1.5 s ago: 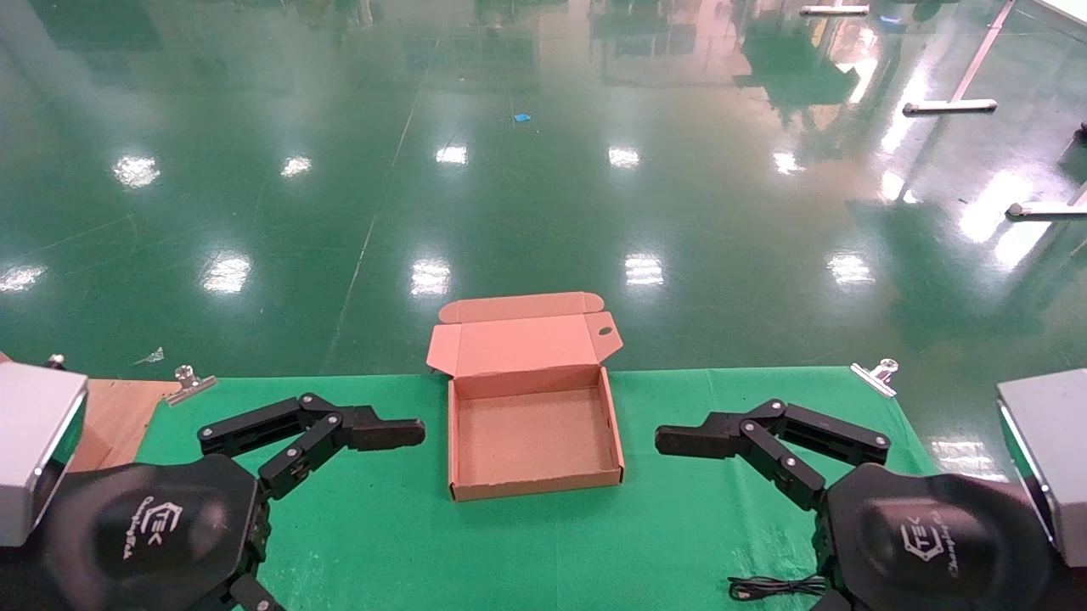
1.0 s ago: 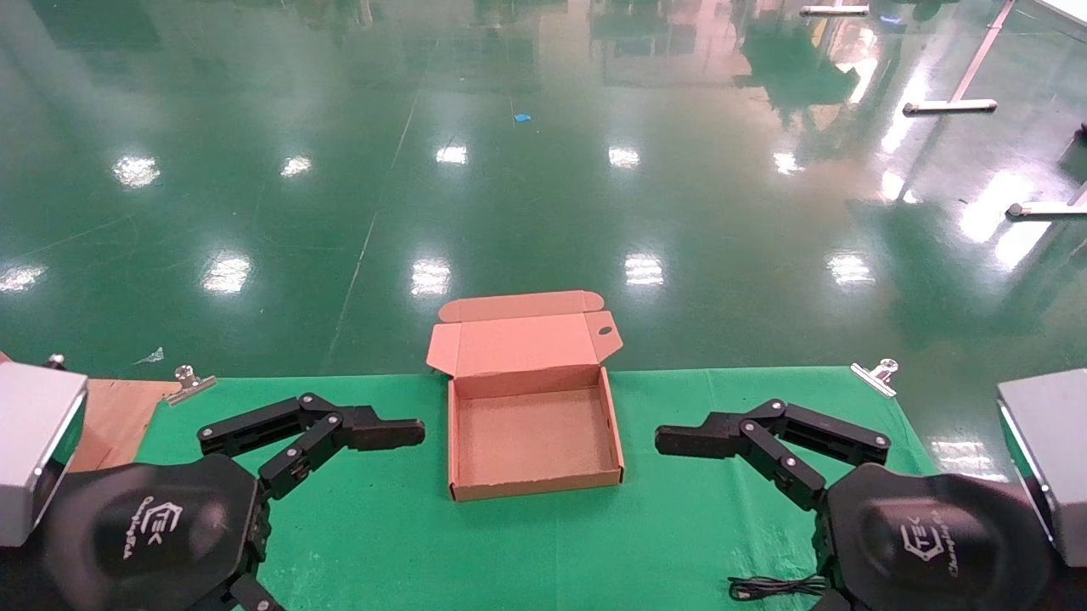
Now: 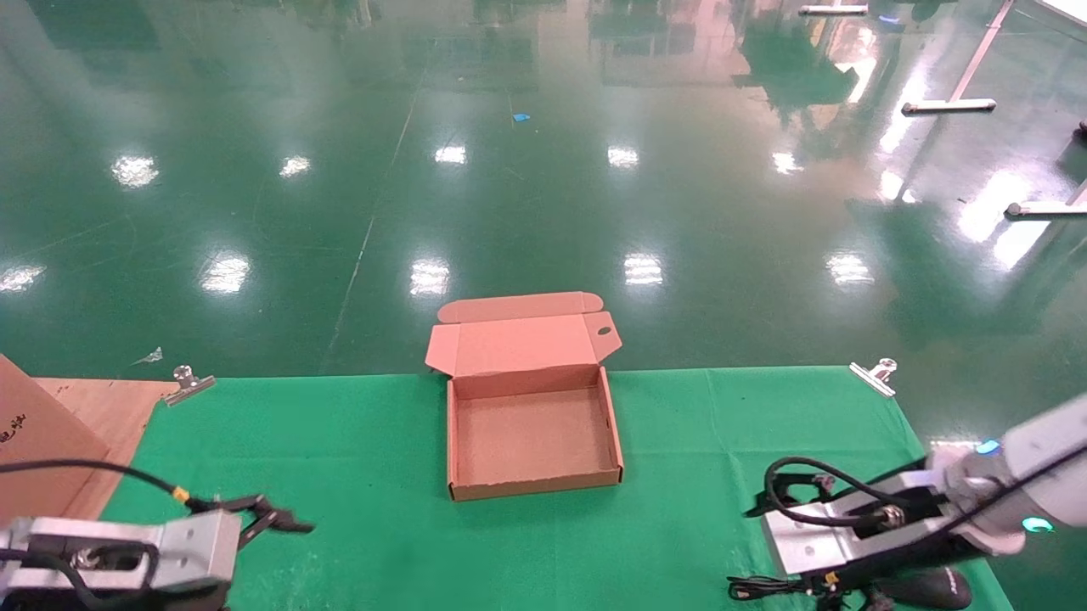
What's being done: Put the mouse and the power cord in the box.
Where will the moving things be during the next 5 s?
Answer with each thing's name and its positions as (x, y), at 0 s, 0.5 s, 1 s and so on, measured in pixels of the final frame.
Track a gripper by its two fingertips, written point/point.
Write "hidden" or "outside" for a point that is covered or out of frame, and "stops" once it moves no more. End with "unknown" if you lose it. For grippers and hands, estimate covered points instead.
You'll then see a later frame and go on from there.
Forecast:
black wired mouse: (897, 587) (897, 587) (897, 587) (897, 587) (897, 587) (897, 587) (883, 584) (769, 465) (655, 346) (600, 286) (620, 318)
black bundled power cord: hidden hidden hidden hidden hidden hidden hidden hidden hidden (442, 290) (488, 329)
robot's left gripper: outside/(309, 543) outside/(266, 587) outside/(274, 601) outside/(278, 604) outside/(280, 609) outside (279, 609)/(285, 592) (326, 470)/(330, 457) (398, 331)/(400, 318) (440, 302)/(442, 289) (489, 325)/(490, 313)
robot's right gripper: outside/(753, 541) outside/(759, 549) outside/(756, 557) outside/(764, 557) outside/(769, 570) outside/(777, 592) (764, 575)/(761, 566) (682, 443)/(680, 438) (594, 293)/(593, 288) (566, 271)/(565, 265) (599, 286)/(597, 281)

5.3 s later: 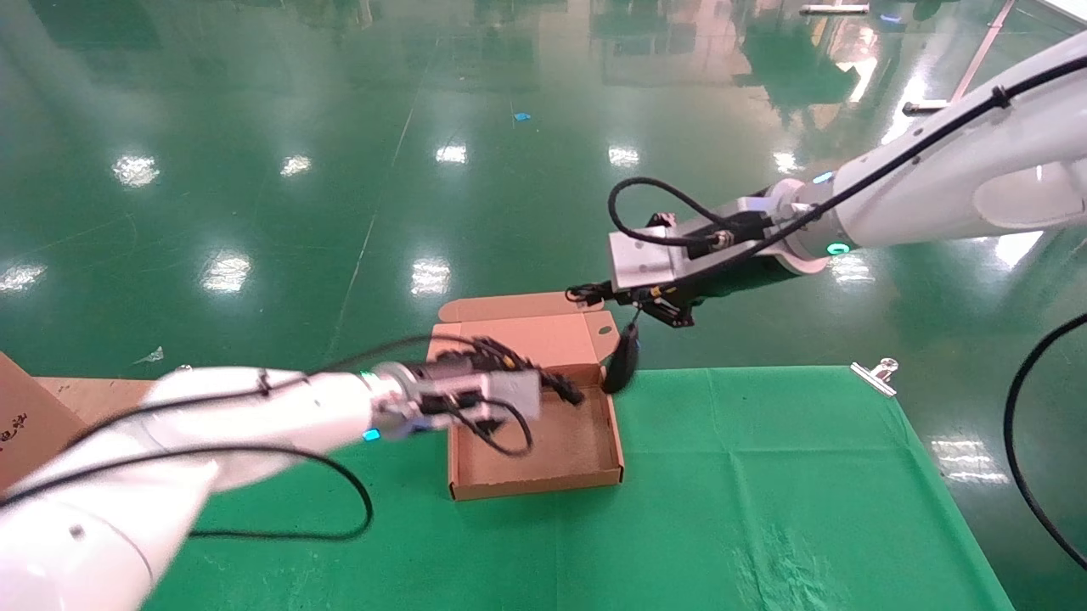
black wired mouse: (618, 343) (637, 355) (595, 356) (545, 366) (484, 408) (519, 438) (550, 462) stops
black bundled power cord: (527, 373) (547, 404) (554, 420) (559, 433) stops
robot's left gripper: (524, 376)/(525, 365) (545, 408)/(545, 396) (541, 415)/(541, 391) (453, 409)/(446, 363) (379, 433)/(365, 376) (370, 435)/(355, 378) (371, 435)/(355, 378) (381, 433)/(364, 376) (423, 419)/(397, 360) (446, 408)/(416, 342) (445, 438)/(420, 350)
robot's right gripper: (615, 314)/(614, 309) (619, 348)/(618, 343) (591, 347)/(589, 341) (519, 340)/(518, 335) (483, 395)/(482, 390) (505, 439)/(504, 434) (505, 447)/(503, 433) (509, 462)/(502, 421) (491, 512)/(495, 444) (497, 531)/(514, 446) (551, 545)/(570, 443)

